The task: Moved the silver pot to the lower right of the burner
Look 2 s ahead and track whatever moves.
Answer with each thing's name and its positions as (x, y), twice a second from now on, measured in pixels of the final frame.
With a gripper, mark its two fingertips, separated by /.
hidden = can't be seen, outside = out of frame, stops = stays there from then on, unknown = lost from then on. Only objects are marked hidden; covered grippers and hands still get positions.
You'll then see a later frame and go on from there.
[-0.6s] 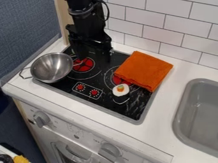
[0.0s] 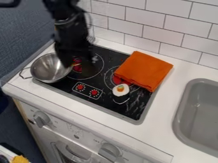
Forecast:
silver pot: (52, 67) (51, 68) (49, 70) (71, 76) (114, 81)
toy sushi roll: (121, 94) (121, 94) (121, 94) (126, 97) (172, 135)
black robot gripper: (67, 67)/(89, 75) (47, 76)/(65, 84) (57, 81)/(66, 88) (75, 66)/(79, 68) (119, 47)/(123, 48)

